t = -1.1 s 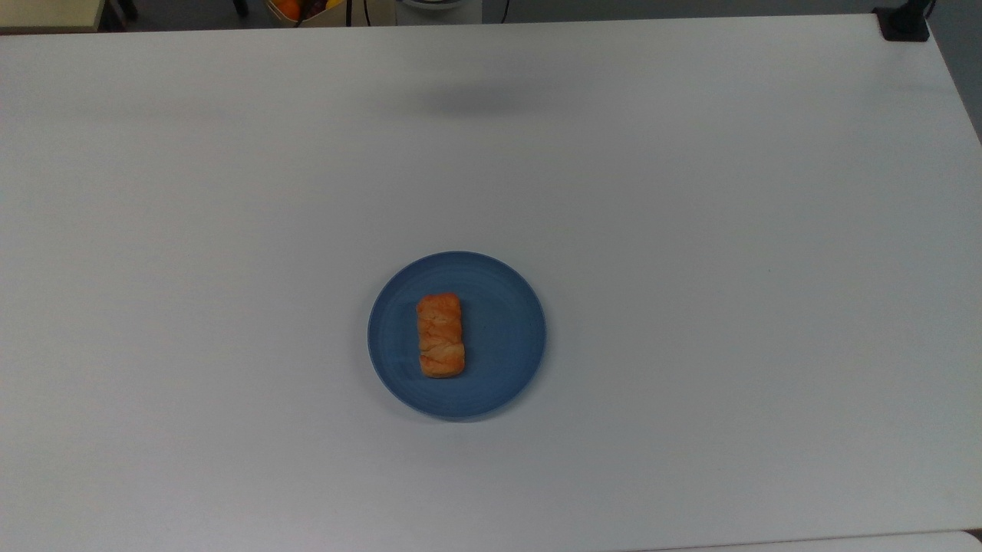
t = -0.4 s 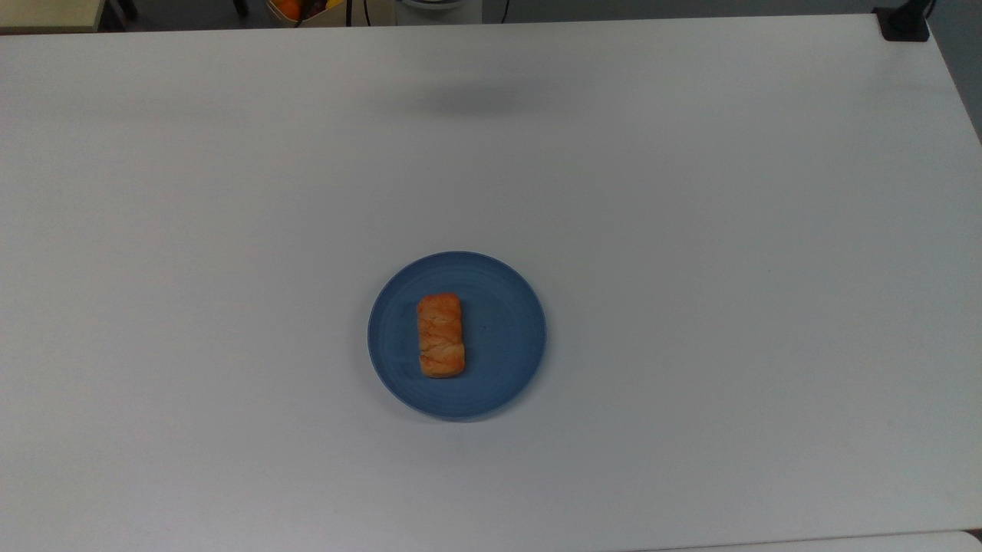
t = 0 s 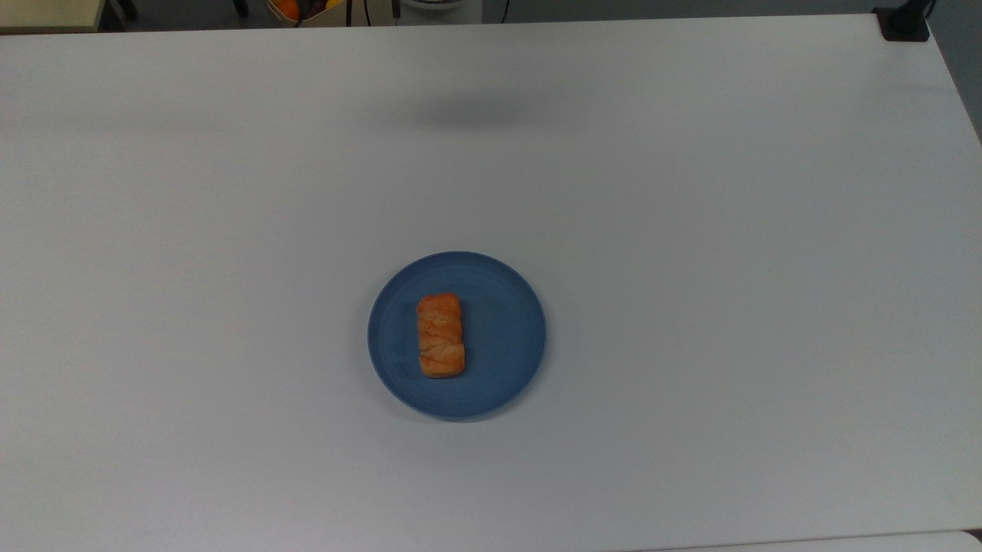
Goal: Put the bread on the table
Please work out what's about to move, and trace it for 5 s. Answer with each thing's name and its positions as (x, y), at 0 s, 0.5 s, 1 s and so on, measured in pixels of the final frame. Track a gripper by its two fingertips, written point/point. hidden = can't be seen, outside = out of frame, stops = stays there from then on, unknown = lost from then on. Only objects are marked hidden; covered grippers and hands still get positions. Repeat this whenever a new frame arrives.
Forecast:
golden bread roll: (440, 336) (440, 336) (440, 336) (440, 336) (440, 336) (440, 336) (440, 338) (440, 340) (430, 310) (412, 248) (445, 229)
gripper: (307, 12)/(392, 18) (298, 97)/(385, 104) (331, 198)/(415, 204) (382, 292)/(458, 293) (393, 315)/(464, 315) (407, 343)/(475, 343) (417, 350)/(467, 351) (435, 355)/(446, 355) (428, 333)/(439, 333) (402, 253)/(413, 253) (423, 248)/(434, 248)

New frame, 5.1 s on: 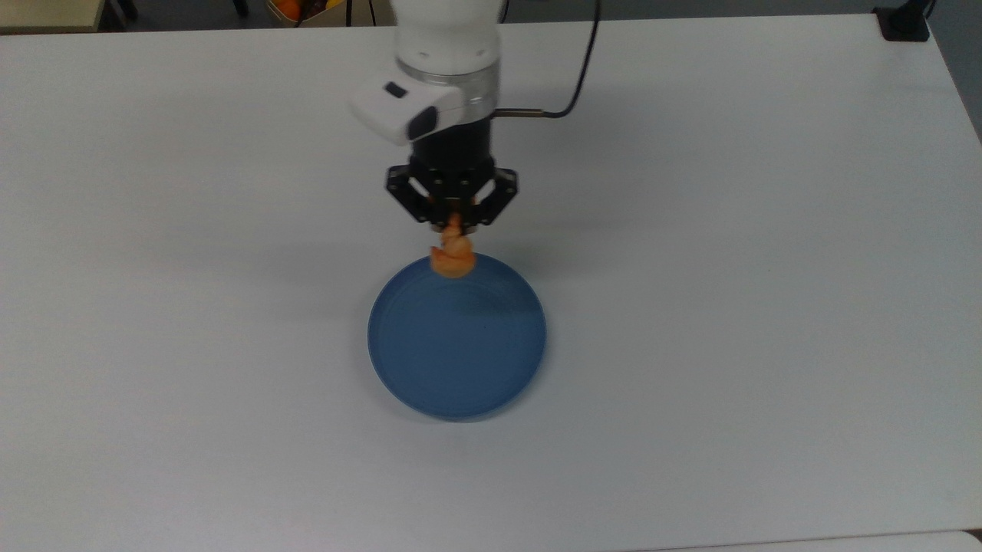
golden bread roll: (454, 228) (596, 180) (670, 121) (688, 99) (692, 91) (698, 98) stops
gripper: (443, 247)/(454, 247) (590, 199)/(600, 199) (669, 134)/(679, 134) (680, 106)/(689, 105) (685, 102)/(692, 102) (680, 108)/(703, 106) (671, 108)/(716, 103) (667, 106)/(722, 101) (687, 101)/(747, 98) (639, 102)/(708, 103) (472, 50)/(553, 51)

